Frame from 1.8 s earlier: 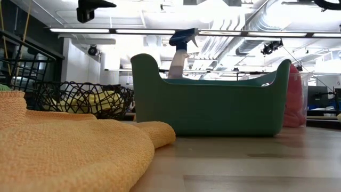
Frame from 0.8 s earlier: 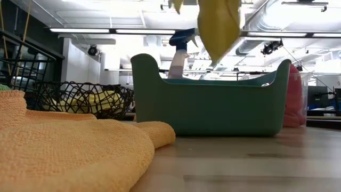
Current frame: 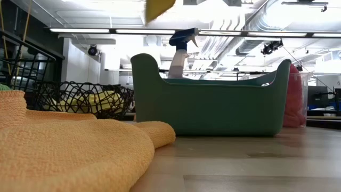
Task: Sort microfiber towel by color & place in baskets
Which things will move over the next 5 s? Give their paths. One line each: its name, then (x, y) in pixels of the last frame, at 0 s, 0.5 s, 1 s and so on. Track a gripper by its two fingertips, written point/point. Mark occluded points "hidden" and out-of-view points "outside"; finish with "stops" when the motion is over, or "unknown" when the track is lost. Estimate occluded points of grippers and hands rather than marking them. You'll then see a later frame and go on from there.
yellow microfiber towel: (159, 3) (127, 1) (131, 4) (115, 35) (98, 65) (85, 91) (85, 96) stops
orange microfiber towel: (72, 147) (72, 147) (72, 147) (72, 147) (72, 147) (72, 147) (72, 147) (72, 147) (72, 147) (74, 142) (107, 59)
teal plastic caddy: (209, 104) (209, 104) (209, 104) (209, 104) (209, 104) (209, 104) (209, 104) (209, 104) (209, 104) (218, 104) (218, 104)
robot's left gripper: outside outside outside (126, 25)/(126, 25) (106, 74)/(106, 74) (92, 82)/(100, 81) (107, 48)/(117, 38) (94, 25)/outside (80, 112)/(63, 106) (80, 113)/(78, 112) outside

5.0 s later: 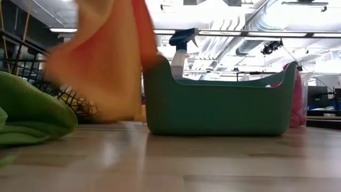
orange microfiber towel: (107, 59) (40, 52) hidden (8, 64) hidden hidden hidden hidden hidden hidden hidden
robot's left gripper: outside outside outside outside outside outside (79, 3)/outside outside outside outside outside
robot's right gripper: outside outside outside outside outside outside (222, 12)/(234, 20) (202, 53)/(211, 64) (205, 90)/(212, 98) (202, 99)/(208, 103) (203, 108)/(209, 110)

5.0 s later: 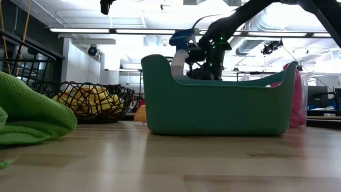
orange microfiber towel: (184, 113) (205, 99) (215, 25) hidden hidden hidden hidden (153, 2) hidden hidden hidden
robot's right gripper: (203, 108)/(209, 110) (210, 80)/(210, 80) outside outside outside outside outside outside outside outside outside

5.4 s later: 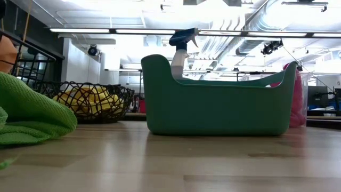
orange microfiber towel: (4, 61) (4, 61) (4, 61) (4, 61) (4, 61) (4, 61) (4, 61) (4, 62) (4, 63) (5, 68) (5, 69)
robot's right gripper: outside outside (321, 14)/(316, 28) outside outside outside outside outside outside outside outside/(90, 8)

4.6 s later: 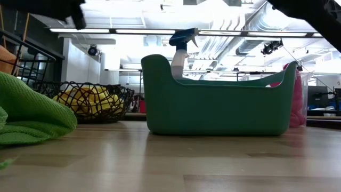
yellow microfiber towel: hidden hidden hidden hidden hidden hidden hidden hidden hidden (109, 53) (105, 74)
robot's right gripper: outside outside/(115, 16) (267, 1)/(246, 26) outside outside outside outside outside outside (119, 37)/(119, 37) (114, 55)/(115, 56)

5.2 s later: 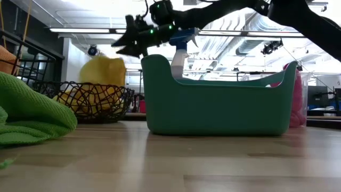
yellow microfiber towel: (103, 78) (99, 88) stops
green microfiber towel: (27, 114) (27, 114) (27, 114) (27, 114) (27, 116) (27, 118) (26, 121) (91, 37) (220, 28) (222, 65) (211, 87)
robot's left gripper: outside outside outside (155, 14)/outside (60, 55)/(42, 30) (33, 103)/(13, 104) outside outside outside (216, 13)/(216, 13) (214, 49)/(214, 49)
robot's right gripper: (111, 46)/(115, 52) (122, 23)/(127, 32) (171, 24)/(171, 33) outside outside outside outside outside outside outside outside

